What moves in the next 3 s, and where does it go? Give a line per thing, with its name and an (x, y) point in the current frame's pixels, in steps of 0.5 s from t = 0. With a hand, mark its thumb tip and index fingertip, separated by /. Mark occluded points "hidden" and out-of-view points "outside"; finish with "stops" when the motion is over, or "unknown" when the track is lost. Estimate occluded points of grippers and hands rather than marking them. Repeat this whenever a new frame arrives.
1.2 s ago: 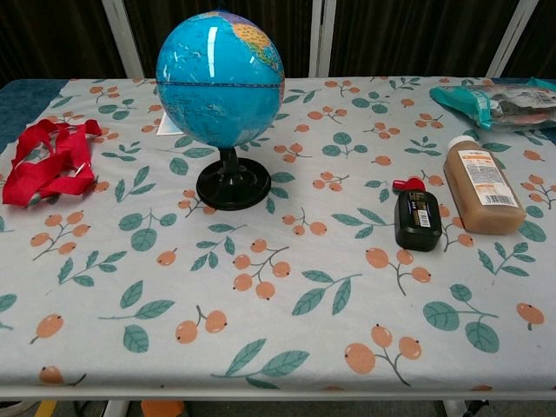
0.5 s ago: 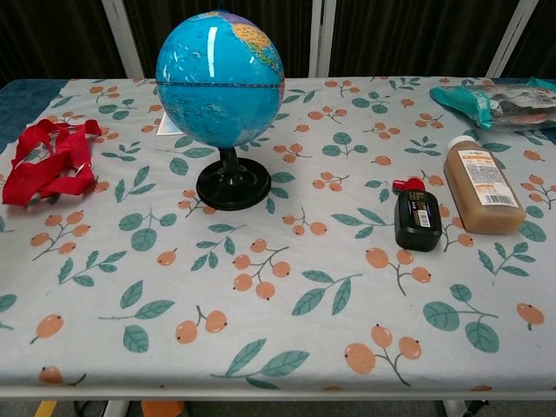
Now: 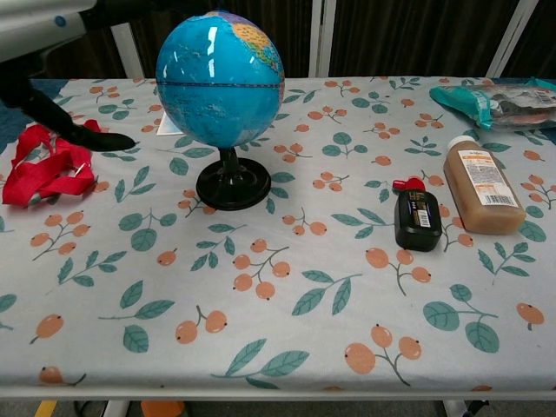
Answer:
left robot hand: (134, 143)/(208, 9) (181, 158)/(260, 39) (166, 162)/(243, 46) (105, 166)/(175, 53) (67, 141)/(127, 21) (141, 136)/(212, 10) (175, 161)/(255, 48)

